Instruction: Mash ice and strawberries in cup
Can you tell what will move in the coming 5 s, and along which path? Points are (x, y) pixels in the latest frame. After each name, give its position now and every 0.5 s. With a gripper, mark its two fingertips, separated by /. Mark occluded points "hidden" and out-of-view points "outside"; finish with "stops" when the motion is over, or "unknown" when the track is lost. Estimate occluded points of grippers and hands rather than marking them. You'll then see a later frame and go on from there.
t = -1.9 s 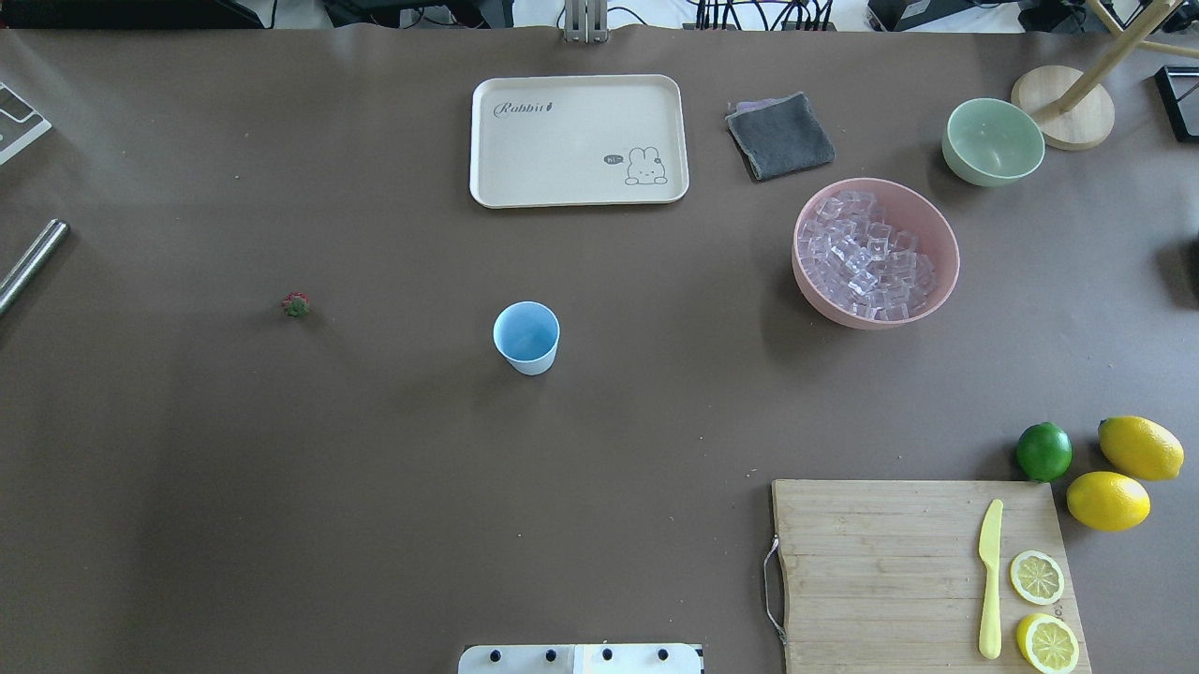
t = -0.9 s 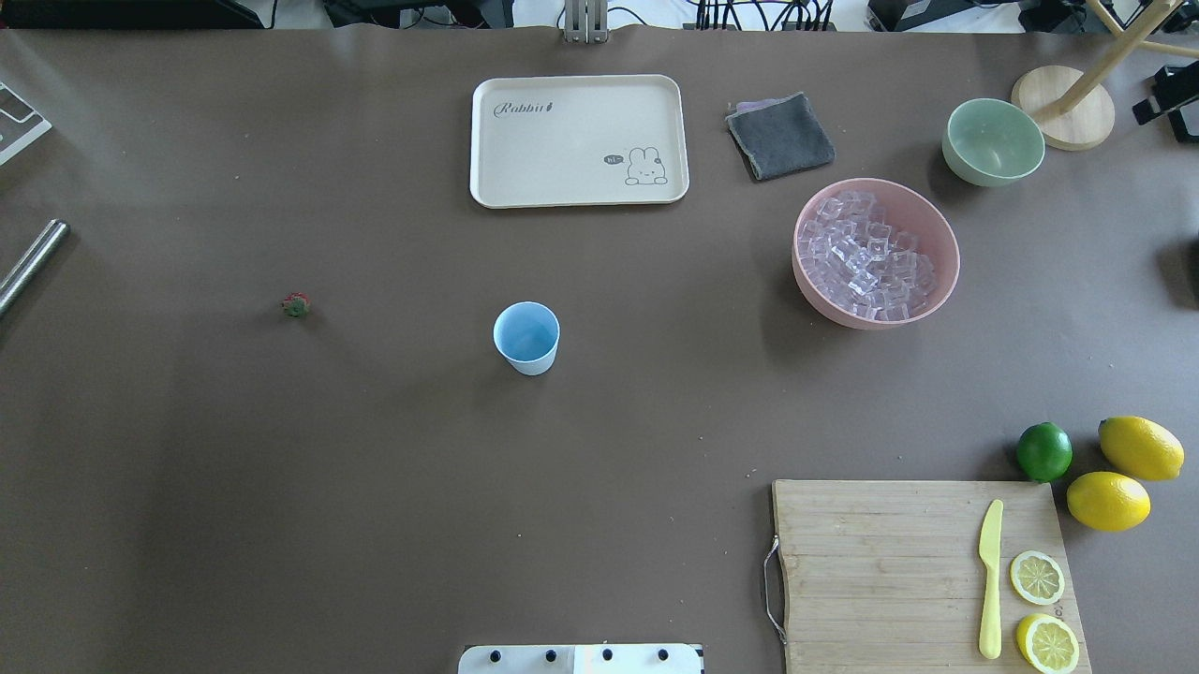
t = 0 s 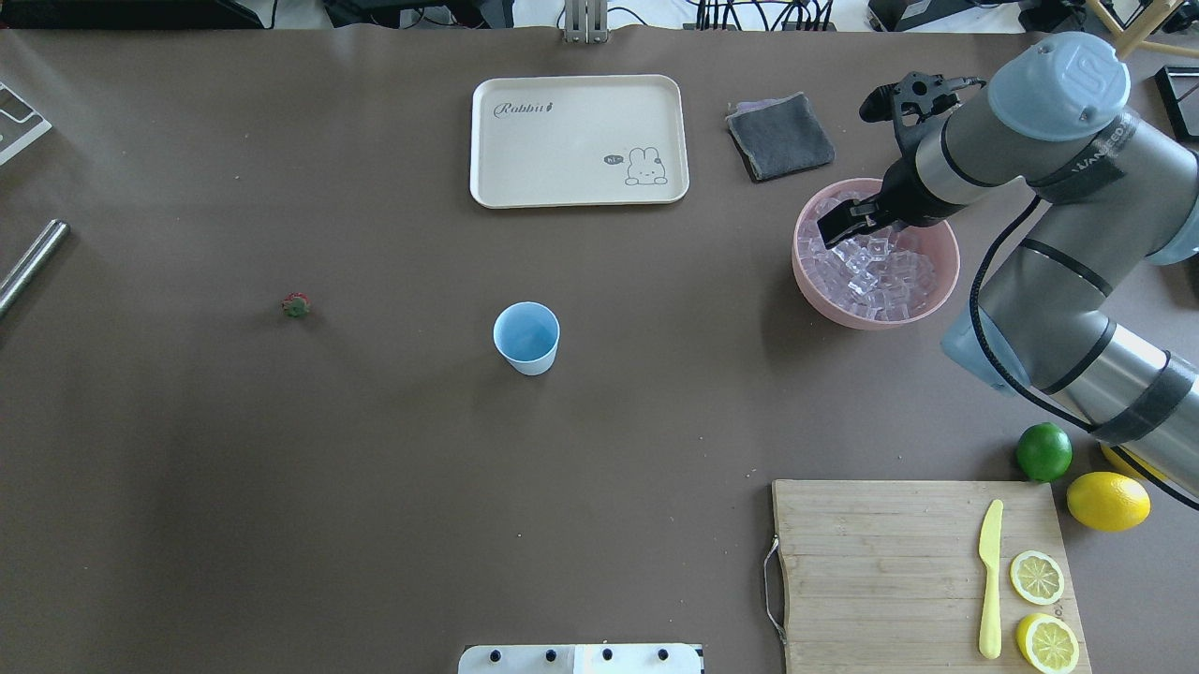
clear ice cube: (843, 251) (843, 251) (843, 251) (843, 251) (843, 255) (843, 256) (810, 260) (699, 273) (589, 285) (534, 308) (526, 329)
robot's right gripper: (827, 238)/(890, 222) (834, 250)/(891, 235) (838, 253)/(886, 241) (837, 259)/(876, 248) (836, 259)/(869, 250) (841, 258)/(861, 252) (833, 248)/(850, 244) (763, 219)/(782, 216) (591, 254)/(612, 253) (507, 295)/(528, 295) (513, 308)/(533, 308)

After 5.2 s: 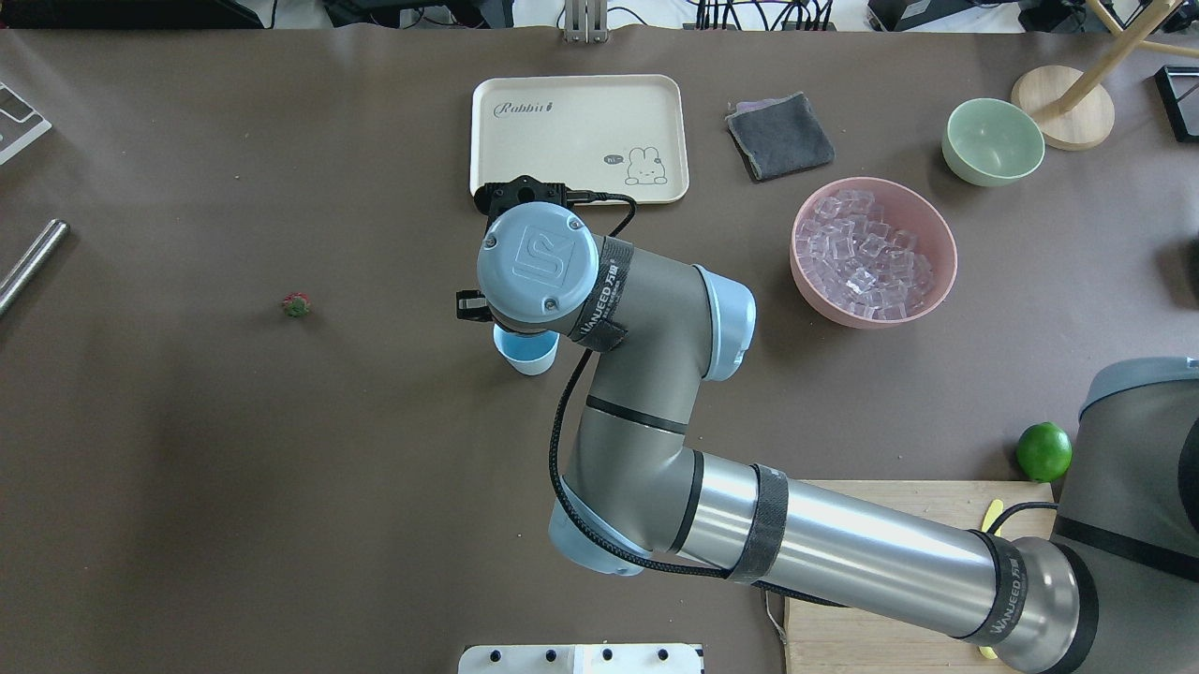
clear ice cube: (856, 286) (856, 286) (856, 286) (856, 286) (856, 286) (856, 286) (856, 286) (856, 286) (855, 287) (848, 290) (829, 276)
robot's right gripper: (511, 310)/(533, 309) (496, 276)/(559, 275) (664, 222)/(736, 203) (815, 240)/(868, 211) (859, 247)/(895, 228) (837, 265)/(873, 248) (839, 272)/(873, 255) (844, 278)/(876, 262) (838, 284)/(867, 272) (843, 286)/(857, 280) (838, 275)/(852, 270)

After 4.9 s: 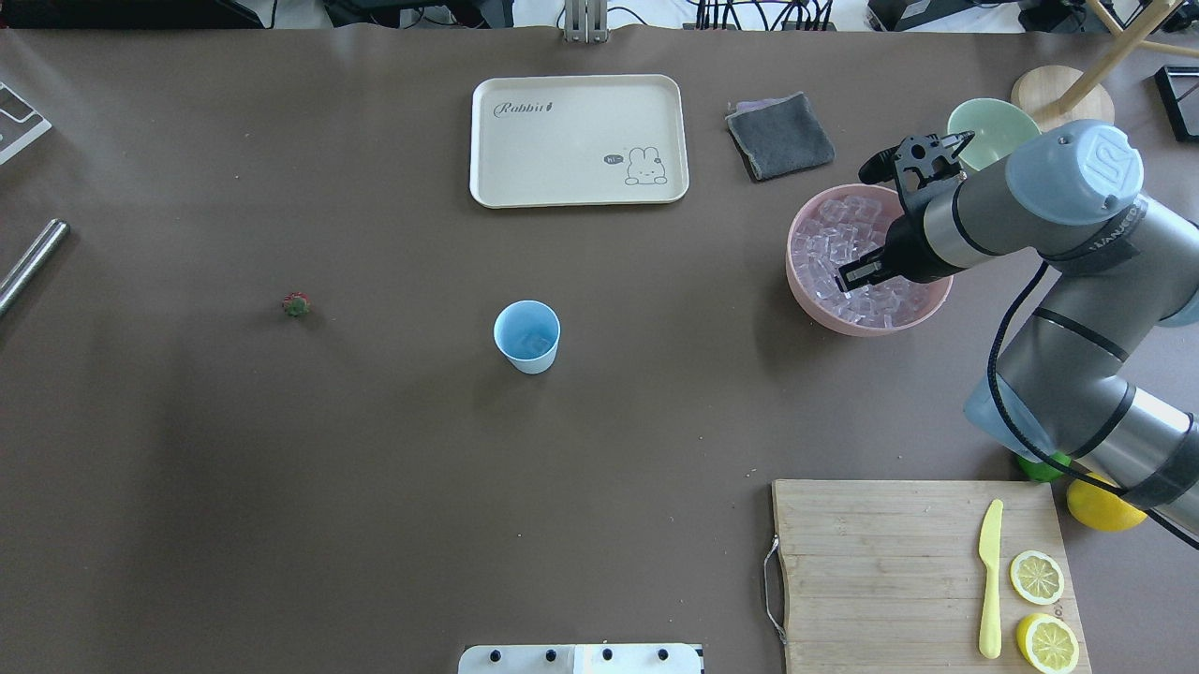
clear ice cube: (845, 286) (778, 243) (607, 269) (526, 316) hidden hidden (523, 343) stops
robot's right gripper: (840, 282)/(855, 276) (771, 234)/(788, 230) (591, 255)/(611, 253) (505, 313)/(524, 313) (512, 318)/(531, 317) (498, 293)/(547, 292) (649, 229)/(727, 220) (775, 234)/(846, 212) (838, 231)/(904, 200) (862, 235)/(917, 206) (847, 235)/(900, 209)

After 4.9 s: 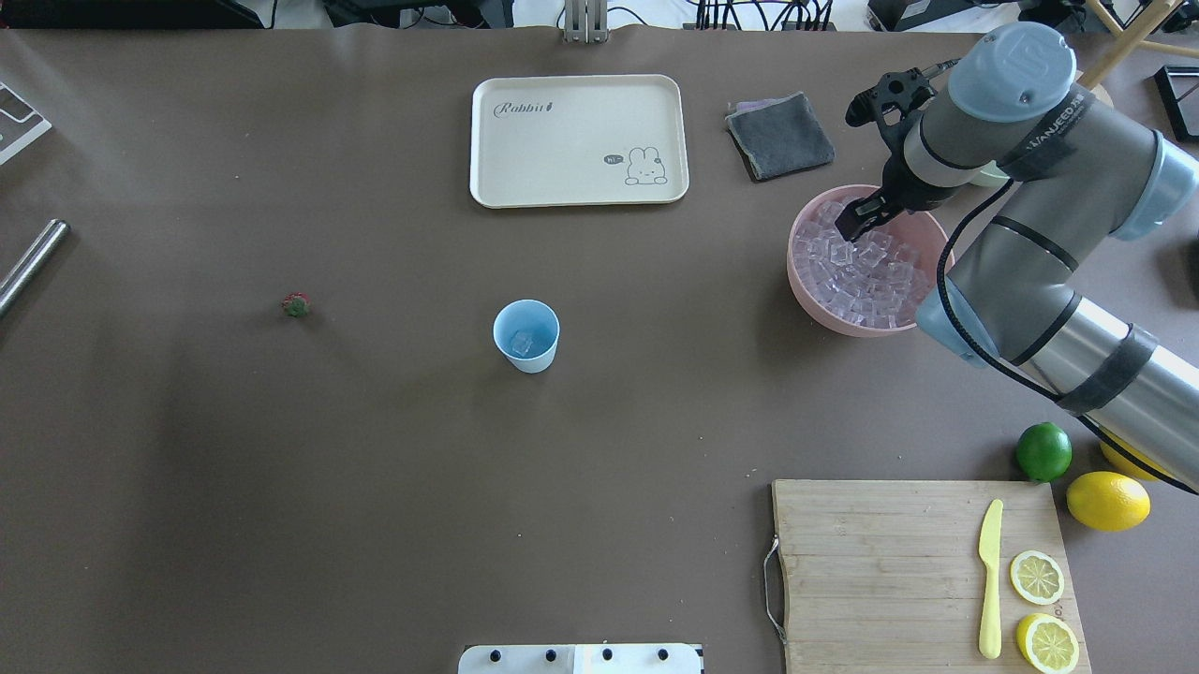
clear ice cube: (856, 264) (856, 264) (856, 264) (856, 264) (855, 263) (854, 251) (808, 251) (654, 290) (521, 325) (524, 331) (527, 337)
robot's left gripper: outside outside outside outside outside outside outside outside outside outside outside/(25, 182)
robot's right gripper: (851, 234)/(905, 207) (845, 251)/(897, 225) (850, 260)/(892, 239) (854, 265)/(890, 246) (862, 261)/(879, 252) (859, 260)/(877, 251) (841, 235)/(860, 226) (637, 273)/(659, 266) (503, 314)/(525, 309) (501, 323)/(523, 318) (503, 322)/(540, 313)

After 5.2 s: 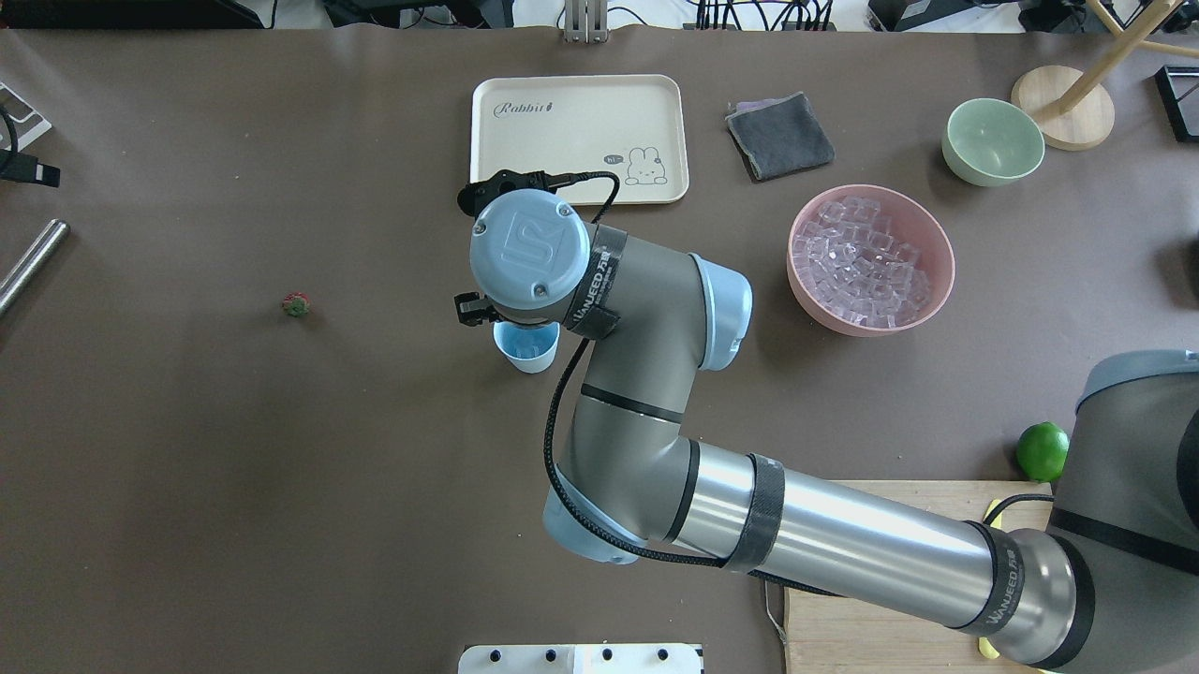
red strawberry: (296, 305) (296, 305) (296, 305) (296, 305) (296, 305) (300, 304) (303, 304) (361, 300) (476, 294) (527, 306) (529, 322)
robot's left gripper: outside/(57, 179) (181, 210)/(244, 217) (266, 278)/(328, 286) (267, 288)/(330, 296) (258, 288)/(322, 296) (266, 294)/(320, 301) (291, 296)/(313, 299) (357, 270)/(381, 272) (488, 268)/(513, 268) (518, 302)/(543, 302) (519, 320)/(544, 319)
robot's right gripper: (503, 311)/(554, 300) (652, 237)/(728, 221) (985, 222)/(1048, 197) (1139, 260)/(1193, 229) (1146, 269)/(1197, 236) (1158, 285)/outside (1162, 283)/outside (1160, 275)/outside (1160, 275)/outside (1152, 266)/outside (1149, 262)/outside

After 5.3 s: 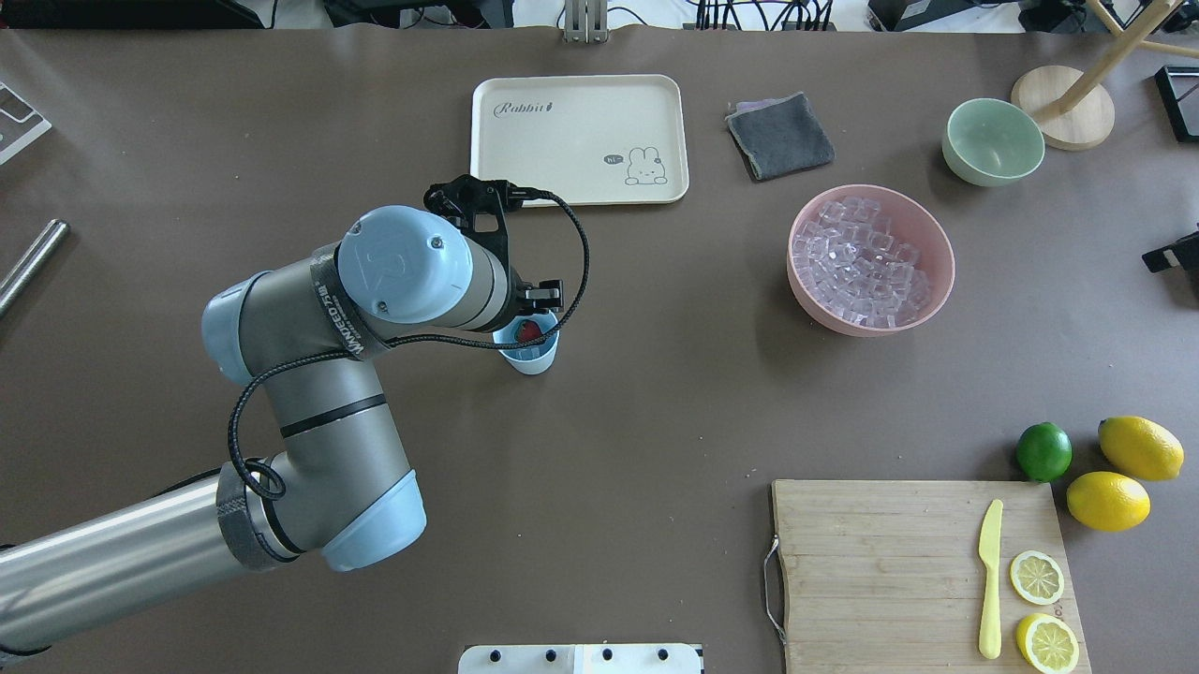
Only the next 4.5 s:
robot's left gripper: (496, 306)/(543, 305) (367, 227)/(446, 222) (129, 137)/(208, 145) (13, 156)/(83, 172) outside/(48, 227) outside/(49, 261) outside/(46, 274) outside/(43, 279) (6, 272)/(48, 287) (26, 270)/(42, 277)
robot's right gripper: (1150, 262)/outside (1147, 260)/(1197, 229) (1129, 248)/(1179, 219) (1128, 243)/(1179, 213) (1135, 235)/(1189, 202) (1137, 236)/(1192, 202) (1143, 244)/(1197, 211) (1148, 254)/outside (1157, 267)/outside (1160, 271)/outside

